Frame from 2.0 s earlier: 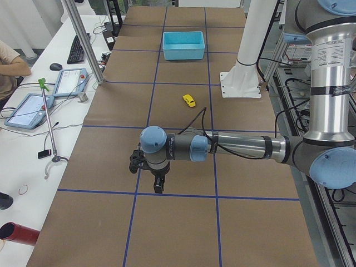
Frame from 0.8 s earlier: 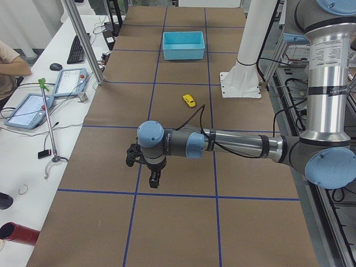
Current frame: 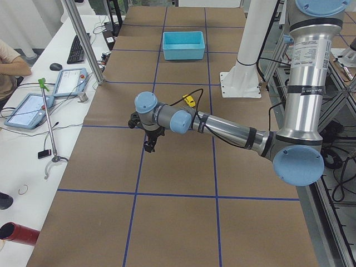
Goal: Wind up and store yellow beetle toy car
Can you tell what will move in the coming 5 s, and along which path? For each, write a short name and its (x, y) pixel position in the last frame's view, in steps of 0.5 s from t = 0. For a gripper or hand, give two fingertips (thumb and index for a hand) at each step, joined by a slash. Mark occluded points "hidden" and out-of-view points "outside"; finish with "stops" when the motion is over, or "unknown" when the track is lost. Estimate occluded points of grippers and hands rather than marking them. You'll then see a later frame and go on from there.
robot's left gripper: (153, 151)/(162, 136) (157, 129)/(167, 118) (165, 109)/(177, 104) (173, 101)/(185, 99) (181, 97)/(192, 93) (182, 97)/(194, 93) (181, 97)/(193, 94) (179, 98)/(190, 95) (181, 100)/(191, 97) (183, 100)/(191, 97) (185, 99)/(191, 96)

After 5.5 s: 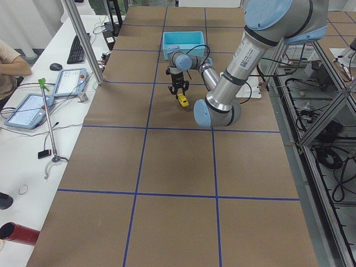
yellow beetle toy car: (182, 100) (173, 106) (164, 112) (155, 119) (154, 121) (154, 122) (155, 123) (156, 124) (157, 125) (158, 127) (158, 129)
robot's left gripper: (177, 100)/(184, 98) (161, 107)/(168, 106) (149, 113)/(156, 113) (150, 116)/(158, 116) (151, 120)/(159, 120) (151, 119)/(158, 119) (153, 119)/(161, 119) (155, 121)/(162, 122) (155, 123)/(163, 123) (156, 123)/(163, 124) (157, 126)/(164, 126)

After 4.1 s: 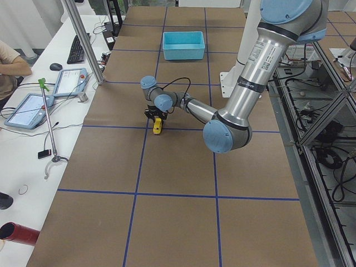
yellow beetle toy car: (157, 126) (158, 128) (158, 130) (159, 133) (159, 136) (159, 139) (159, 144) (159, 148) (158, 152) (157, 146) (157, 130)
robot's left gripper: (156, 123)/(163, 123) (156, 124)/(163, 124) (157, 126)/(164, 127) (156, 128)/(164, 129) (157, 132)/(164, 133) (157, 135)/(164, 136) (158, 139)/(165, 141) (158, 143)/(165, 145) (157, 147)/(165, 149) (150, 145)/(158, 146) (146, 128)/(154, 129)

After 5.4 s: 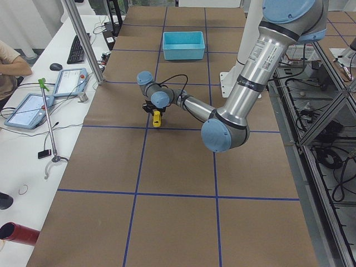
yellow beetle toy car: (157, 118) (158, 119) (159, 120) (159, 123) (158, 125) (158, 127) (158, 131) (157, 134) (157, 138) (156, 142) (167, 113)
person's hand: outside outside outside (2, 69)/(2, 73) (28, 69)/(34, 69) (52, 69)/(62, 65) (54, 69)/(62, 66) stops
robot's left gripper: (154, 116)/(161, 116) (158, 113)/(165, 113) (157, 116)/(164, 117) (157, 120)/(165, 121) (157, 121)/(164, 123) (156, 123)/(163, 125) (156, 127)/(163, 129) (156, 131)/(163, 133) (156, 134)/(163, 136) (152, 140)/(162, 142) (144, 145)/(159, 146)

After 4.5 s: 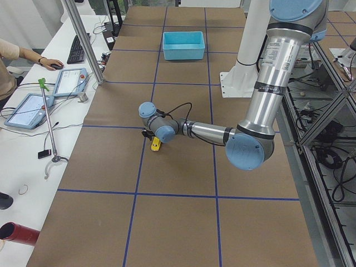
yellow beetle toy car: (156, 142) (167, 112) (178, 82) (184, 66) stops
person's hand: (55, 70)/(62, 66) (55, 70)/(63, 66) (55, 70)/(63, 66) (45, 67)/(51, 65) (29, 62)/(33, 63) outside outside outside outside outside outside
robot's left gripper: (152, 140)/(162, 142) (144, 145)/(159, 146) (141, 153)/(156, 150) (139, 162)/(153, 153) (134, 171)/(144, 156) (150, 181)/(155, 163) (163, 180)/(166, 161) stops
robot's right gripper: (181, 6)/(180, 2) (181, 6)/(180, 2) (181, 7)/(181, 2) (181, 7)/(181, 2) (181, 6)/(180, 2) (181, 5)/(180, 0) (177, 1)/outside (169, 1)/outside (172, 10)/(167, 5) (186, 23)/(177, 20) (189, 45)/(178, 43)

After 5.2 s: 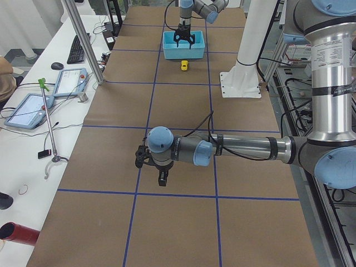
yellow beetle toy car: (184, 66) (184, 66) (184, 66) (184, 66) (184, 66) (183, 64) (182, 62) (180, 47) (182, 35) (181, 36) (181, 41)
robot's left gripper: (164, 182)/(167, 163) (164, 182)/(167, 163) (164, 182)/(167, 163) (164, 183)/(167, 164) (163, 187)/(166, 169) stops
robot's right gripper: (190, 52)/(179, 50) (193, 61)/(182, 60) (191, 63)/(180, 62) (191, 64)/(180, 63) (190, 67)/(179, 66) (187, 68)/(182, 68) (185, 66)/(179, 65) (184, 51)/(178, 50) (185, 37)/(180, 37) (183, 41)/(178, 41) (183, 45)/(177, 46)

